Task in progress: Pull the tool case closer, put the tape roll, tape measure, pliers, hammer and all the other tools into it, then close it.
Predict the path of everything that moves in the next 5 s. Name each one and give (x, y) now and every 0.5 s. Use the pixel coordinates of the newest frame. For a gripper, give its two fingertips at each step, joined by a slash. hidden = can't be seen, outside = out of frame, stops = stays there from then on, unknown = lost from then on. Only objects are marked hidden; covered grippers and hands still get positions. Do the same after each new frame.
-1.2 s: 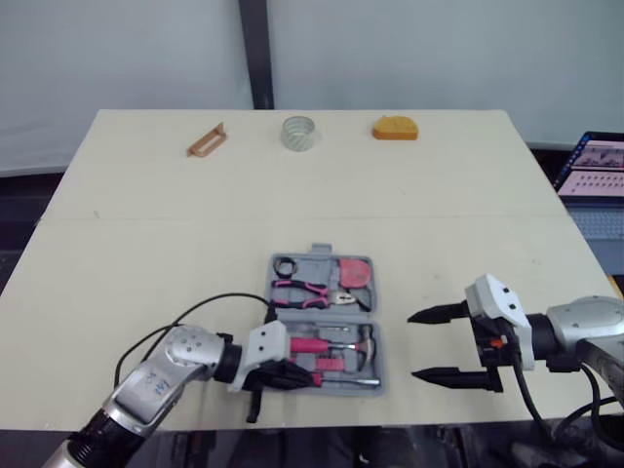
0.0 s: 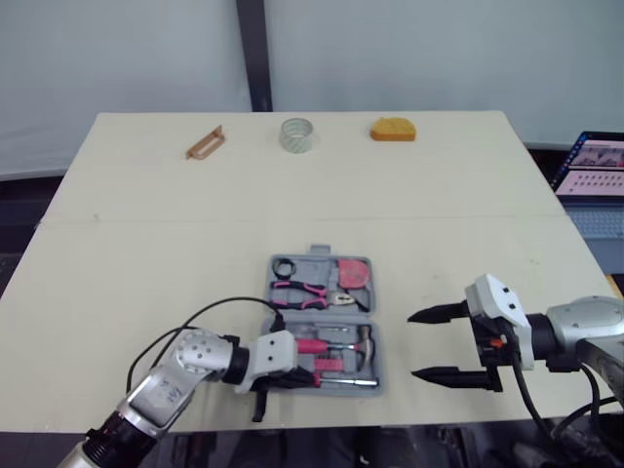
gray tool case: (322, 324) (322, 324) (320, 324) (322, 326) (325, 337) (323, 350) (322, 352) (321, 353) stops
left gripper: (318, 380)/(315, 376) (294, 355)/(291, 351) (246, 312)/(243, 311) (274, 314)/(270, 313) (275, 330)/(271, 328) (273, 341)/(269, 339) (271, 345)/(267, 343) (266, 351)/(262, 349) (274, 374)/(270, 371) (280, 388)/(276, 384) (280, 388)/(276, 384)
right gripper: (410, 373)/(407, 321) (414, 362)/(413, 314) (399, 317)/(406, 303) (379, 317)/(382, 317) (370, 325)/(374, 325) (370, 337)/(373, 337) (370, 336)/(375, 334) (370, 315)/(385, 305) (356, 296)/(367, 291) (341, 290)/(348, 291) (343, 298)/(350, 293)

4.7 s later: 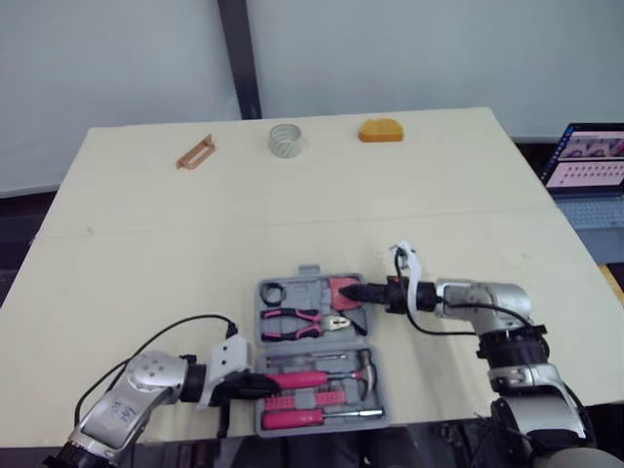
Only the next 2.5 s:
gray tool case: (319, 353) (318, 358) (317, 363) (315, 369) (316, 381) (316, 392)
left gripper: (281, 388)/(277, 384) (280, 388)/(276, 384) (279, 387)/(275, 383) (267, 383)/(263, 380) (243, 367)/(239, 365) (206, 333)/(189, 319)
right gripper: (338, 291)/(345, 292) (346, 302)/(353, 293) (353, 314)/(360, 294) (357, 330)/(363, 301) (361, 355)/(360, 323) (405, 340)/(408, 312)

